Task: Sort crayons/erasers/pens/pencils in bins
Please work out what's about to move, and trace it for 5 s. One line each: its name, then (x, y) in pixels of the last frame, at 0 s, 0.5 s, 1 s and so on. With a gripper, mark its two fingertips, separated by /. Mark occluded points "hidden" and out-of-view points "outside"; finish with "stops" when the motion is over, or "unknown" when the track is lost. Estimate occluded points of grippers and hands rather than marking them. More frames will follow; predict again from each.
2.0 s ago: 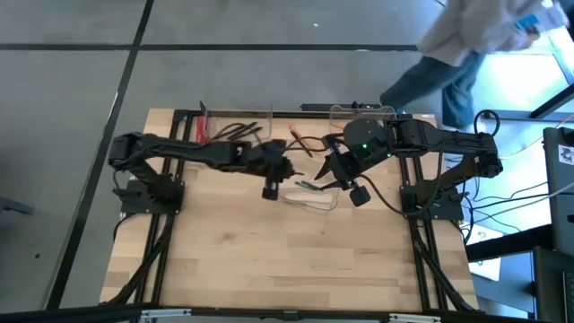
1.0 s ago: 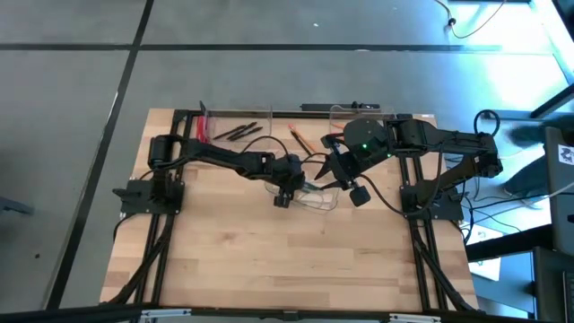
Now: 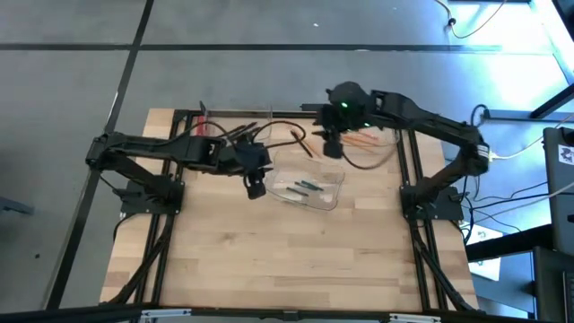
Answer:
white marker with green cap: (307, 194) (307, 194) (307, 194) (304, 191) (303, 194) (303, 202) stops
robot's left gripper: (272, 164)/(273, 169) (261, 151)/(262, 156) (254, 141)/(256, 146) stops
robot's right gripper: (313, 134)/(313, 126) (300, 139)/(302, 133) (295, 153)/(295, 148) (292, 147)/(293, 141) (295, 143)/(296, 137) (290, 160)/(290, 154) (297, 140)/(299, 134) (301, 131)/(303, 126) (292, 123)/(294, 118) (295, 130)/(297, 125) (301, 137)/(302, 131)

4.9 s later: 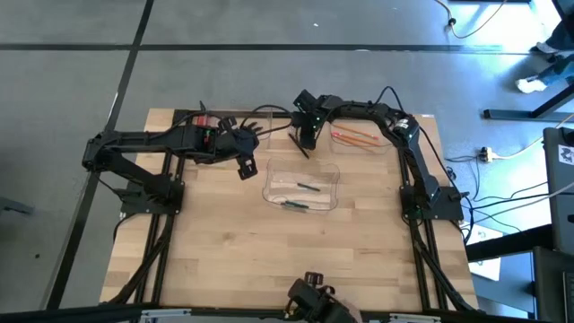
orange pencil: (305, 142) (305, 144) (306, 146) (305, 146) (305, 146) (305, 146) (305, 145) (305, 144) (305, 143) (313, 142) (316, 140)
robot's right gripper: (302, 137)/(303, 131) (297, 132)/(299, 127) (293, 128)/(294, 123) (295, 139)/(296, 134) (295, 139)/(297, 134) (301, 139)/(302, 134) (301, 129)/(305, 124) (303, 123)/(307, 120) (302, 127)/(306, 123) (302, 132)/(306, 128) (302, 131)/(304, 129)

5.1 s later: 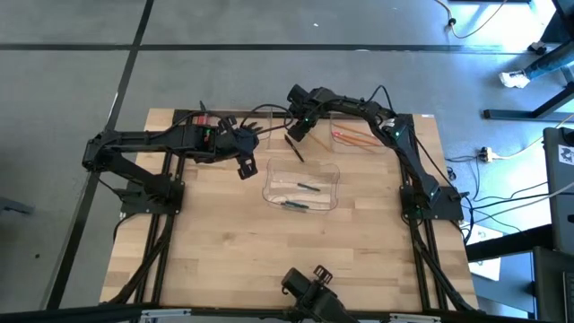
orange pencil: (317, 140) (317, 139) (313, 137) (315, 124) (322, 117) (343, 113) (359, 112) (366, 117) (368, 128) (367, 131) (365, 135)
robot's right gripper: (302, 130)/(303, 129) (301, 132)/(302, 131) (297, 128)/(298, 127) (296, 114)/(296, 113) (302, 107)/(303, 106) (323, 110)/(324, 109) (334, 101)/(334, 100) (345, 109)/(346, 107) (351, 120)/(351, 119) stops

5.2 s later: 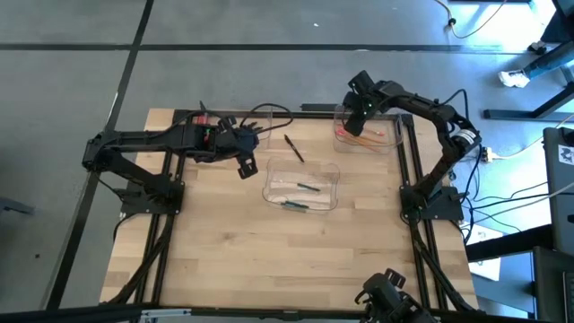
robot's left gripper: (253, 142)/(255, 147) (250, 136)/(253, 140) (262, 128)/(263, 133) (279, 133)/(278, 138) (286, 141)/(285, 145) (281, 127)/(281, 131) (272, 114)/(272, 118) stops
robot's right gripper: (353, 121)/(356, 116) (328, 128)/(330, 122) (312, 124)/(314, 117) (309, 121)/(311, 115) (313, 122)/(316, 116) (303, 129)/(306, 123) (297, 141)/(300, 136) (287, 143)/(290, 138) (287, 145)/(291, 141) (292, 148)/(295, 144) (292, 149)/(296, 145)

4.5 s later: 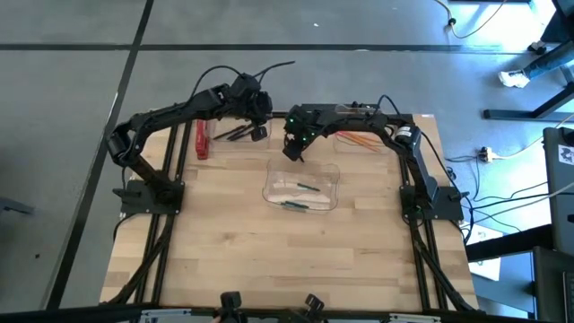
black pen: (294, 148) (296, 148) (299, 148) (300, 147) (301, 146) (301, 146) (294, 132) (281, 126) (267, 129) (252, 131) (251, 135)
robot's left gripper: (271, 114)/(272, 118) (271, 114)/(272, 118) (271, 114)/(272, 118) (271, 114)/(272, 118) (271, 114)/(272, 118) (270, 115)/(271, 119) (269, 116)/(269, 120) (252, 107)/(254, 112) (238, 104)/(240, 108) (232, 106)/(235, 110) (232, 106)/(235, 110)
robot's right gripper: (292, 148)/(295, 144) (292, 149)/(296, 145) (299, 150)/(302, 145) (301, 148)/(302, 145) (300, 148)/(301, 147) (301, 147)/(302, 145) (295, 135)/(296, 134) (284, 118)/(285, 117) (254, 116)/(255, 114) (250, 126)/(250, 125) (249, 127)/(250, 123)

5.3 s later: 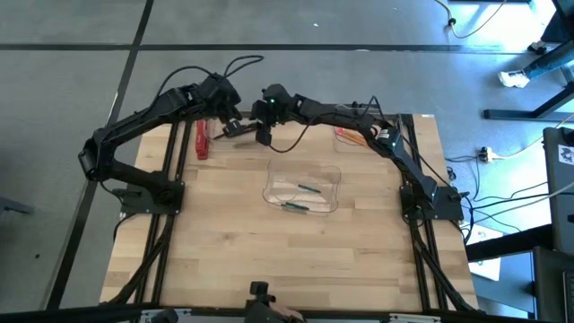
robot's left gripper: (232, 105)/(235, 110) (230, 108)/(230, 108) (218, 119)/(218, 119) (212, 132)/(212, 132) (211, 142)/(211, 142) (216, 145)/(216, 145) (222, 148)/(222, 148) stops
robot's right gripper: (248, 126)/(249, 120) (269, 106)/(269, 106) (298, 110)/(298, 110) (340, 102)/(340, 102) (382, 111)/(382, 111) (410, 132)/(410, 132) (426, 152)/(426, 152) (414, 169)/(414, 169) (384, 180)/(384, 179) (366, 186)/(366, 185) (363, 190)/(363, 190)

